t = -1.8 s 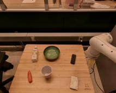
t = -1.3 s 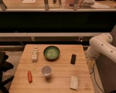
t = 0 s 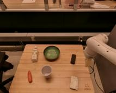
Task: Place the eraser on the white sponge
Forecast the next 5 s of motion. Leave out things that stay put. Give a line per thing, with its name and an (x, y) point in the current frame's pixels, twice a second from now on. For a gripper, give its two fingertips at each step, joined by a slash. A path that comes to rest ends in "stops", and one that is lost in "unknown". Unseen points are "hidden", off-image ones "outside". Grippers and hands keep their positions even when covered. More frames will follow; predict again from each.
robot's right gripper: (85, 66)/(83, 54) (83, 66)/(81, 54) (81, 66)/(79, 54) (80, 66)/(78, 55) (79, 66)/(77, 54) (78, 66)/(77, 55) (78, 65)/(76, 54) (77, 65)/(75, 55) (77, 65)/(74, 55) (77, 65)/(73, 55) (76, 65)/(72, 55)

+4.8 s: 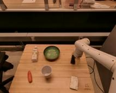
robot's right gripper: (77, 65)/(73, 55) (76, 65)/(72, 56) (76, 65)/(71, 56) (76, 65)/(71, 56) (76, 65)/(71, 56) (76, 65)/(71, 56) (76, 65)/(71, 56) (76, 65)/(71, 56) (75, 65)/(71, 57) (75, 64)/(72, 58) (74, 61)/(73, 60)

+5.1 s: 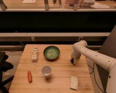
black eraser: (74, 59) (74, 59) (74, 59) (74, 60) (74, 61) (73, 61) (74, 62) (75, 63) (76, 64) (78, 65) (78, 67)
robot's right gripper: (74, 61)/(73, 60) (74, 61)/(73, 61) (74, 62)/(73, 62) (74, 63)/(73, 62) (73, 64)/(72, 63) (73, 65)/(72, 64) (74, 65)/(73, 65) (74, 67)/(74, 66) (76, 67)/(75, 66) (77, 68)/(77, 67) (78, 70)/(77, 69)

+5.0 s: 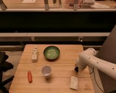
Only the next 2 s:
black eraser: (78, 67) (79, 68) (80, 69) (81, 69) (82, 70)
robot's right gripper: (78, 70)/(77, 69) (78, 71)/(77, 71) (79, 72)/(78, 71) (80, 73)/(80, 72) (81, 73)/(80, 72)

